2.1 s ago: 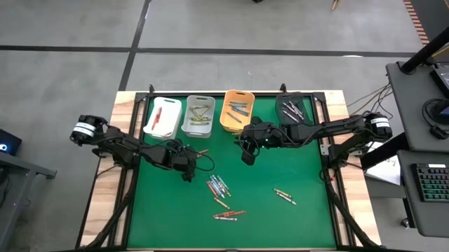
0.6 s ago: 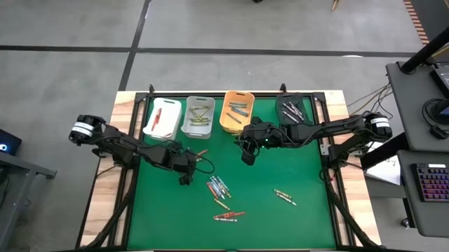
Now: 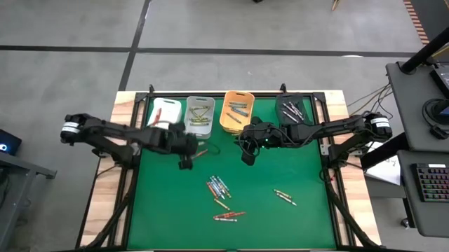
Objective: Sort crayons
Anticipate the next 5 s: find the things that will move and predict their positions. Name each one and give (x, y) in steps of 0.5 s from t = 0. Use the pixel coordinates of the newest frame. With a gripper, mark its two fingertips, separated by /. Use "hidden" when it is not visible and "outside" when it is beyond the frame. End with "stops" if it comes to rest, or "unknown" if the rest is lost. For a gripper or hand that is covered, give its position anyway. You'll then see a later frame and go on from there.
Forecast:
yellow crayon: (196, 145) hidden hidden hidden hidden (196, 115) stops
robot's left gripper: (192, 145)/(192, 145) (184, 113)/(184, 113) (188, 111)/(188, 112) (189, 109)/(191, 111) (206, 119)/(207, 121) (217, 138)/(218, 141) (219, 138)/(220, 141) (222, 137)/(222, 140) stops
robot's right gripper: (235, 142)/(235, 140) (235, 142)/(236, 140) (235, 143)/(236, 139) (235, 142)/(235, 140) (234, 157)/(235, 155) (250, 184)/(251, 182) (276, 199)/(278, 198) (285, 210)/(288, 208) (288, 206)/(290, 203) (285, 201)/(287, 199) (283, 201)/(285, 199)

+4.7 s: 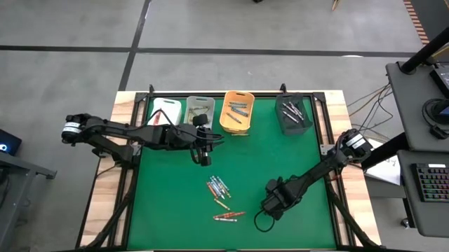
white crayon: hidden (288, 202) (288, 202) (282, 198) hidden hidden hidden hidden hidden hidden (293, 110)
robot's left gripper: (224, 137)/(224, 140) (224, 137)/(224, 140) (223, 137)/(224, 141) (224, 137)/(224, 140) (224, 137)/(224, 140) (221, 137)/(222, 140) (219, 137)/(220, 140) (218, 136)/(219, 139) (217, 136)/(218, 139) (207, 141)/(208, 144) (200, 148)/(200, 150)
robot's right gripper: (284, 202)/(285, 200) (282, 201)/(284, 199) (282, 201)/(282, 200) (274, 200)/(275, 200) (258, 175)/(258, 174) (268, 129)/(268, 128) (289, 105)/(289, 105) (288, 108)/(288, 108) (285, 110)/(287, 108) (281, 103)/(284, 102) (274, 103)/(276, 101)

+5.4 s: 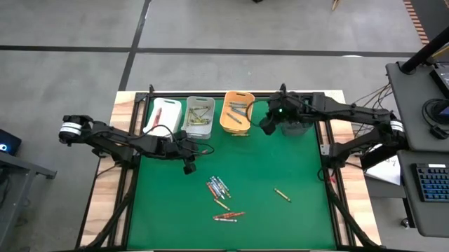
red crayon: (199, 154) (199, 154) (199, 154) (200, 155) (199, 155) hidden hidden hidden hidden (159, 120) (159, 120)
robot's left gripper: (198, 150)/(199, 154) (197, 149)/(199, 155) (199, 152)/(201, 157) (200, 155)/(200, 155) (201, 155)/(201, 155) (190, 135)/(191, 135) (162, 114)/(162, 114) (158, 113)/(160, 114) (164, 116)/(167, 117) (187, 128)/(189, 130) (194, 127)/(196, 129)
robot's right gripper: (266, 114)/(269, 111) (261, 122)/(263, 120) (261, 124)/(263, 122) (261, 124)/(263, 122) (260, 125)/(262, 122) (259, 129)/(261, 126) (257, 130)/(259, 127) (257, 130)/(259, 128) (256, 135)/(258, 132) (254, 147)/(256, 144) (257, 179)/(259, 177)

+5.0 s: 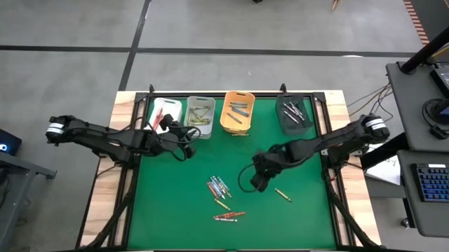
yellow crayon: (283, 195) (283, 195) (283, 195) (283, 195) (283, 194) (275, 186) hidden (204, 115) (201, 117) stops
robot's left gripper: (194, 127)/(196, 129) (194, 125)/(196, 128) (193, 123)/(195, 126) (193, 123)/(195, 126) (193, 123)/(195, 126) (194, 123)/(196, 125) (191, 116)/(194, 119) (184, 111)/(186, 114) (184, 112)/(186, 115) (187, 117)/(189, 120) (196, 130)/(197, 132)
robot's right gripper: (257, 179)/(259, 177) (283, 196)/(285, 194) (279, 194)/(281, 191) (274, 192)/(276, 189) (275, 191)/(277, 190) (268, 181)/(268, 181) (223, 144)/(223, 144) (206, 111)/(206, 111) (200, 114)/(201, 113) (201, 121)/(203, 117) (223, 160)/(224, 156)

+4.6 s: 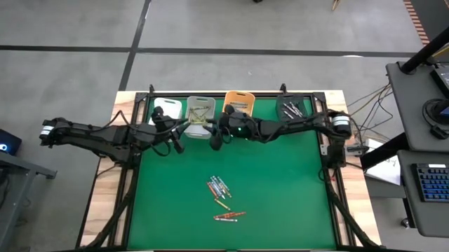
blue crayon: (222, 183) (222, 183) (222, 183) (222, 183) (222, 183) (222, 183) (223, 183) (224, 183) (224, 183) (229, 178) (235, 173)
robot's left gripper: (188, 119)/(190, 122) (198, 132)/(199, 134) (206, 149)/(206, 152) (216, 166)/(215, 169) (220, 177)/(218, 180) (222, 175)/(220, 180) (222, 175)/(220, 180) (222, 175)/(220, 180) (223, 174)/(221, 179) (224, 173)/(223, 175) (228, 170)/(228, 170)
robot's right gripper: (204, 126)/(206, 121) (228, 168)/(229, 164) (250, 194)/(249, 189) (260, 200)/(260, 197) (257, 200)/(257, 197) (256, 198)/(256, 195) (255, 197)/(255, 194) (255, 196)/(255, 193) (254, 195)/(254, 192) (254, 194)/(254, 191) (250, 192)/(250, 189)

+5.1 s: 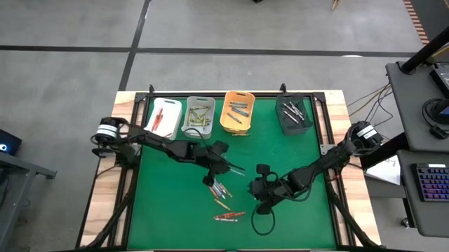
blue crayon: (236, 172) (227, 157) (219, 153) (220, 152) (222, 151) (223, 150) hidden hidden hidden (239, 113) (239, 113)
robot's left gripper: (229, 169)/(229, 169) (225, 155)/(225, 155) (219, 152)/(219, 152) (220, 152)/(220, 152) (222, 149)/(222, 149) (222, 147)/(222, 151) (215, 135)/(217, 144) (209, 134)/(212, 143) (210, 137)/(213, 145) (210, 141)/(213, 149) (210, 141)/(213, 149)
robot's right gripper: (248, 191)/(248, 188) (240, 177)/(240, 174) (231, 158)/(232, 154) (224, 153)/(225, 145) (221, 151)/(222, 145) (222, 147)/(222, 147) (227, 117)/(227, 116) (234, 110)/(236, 107) (230, 119)/(232, 115) (245, 144)/(246, 140) (251, 142)/(254, 136)

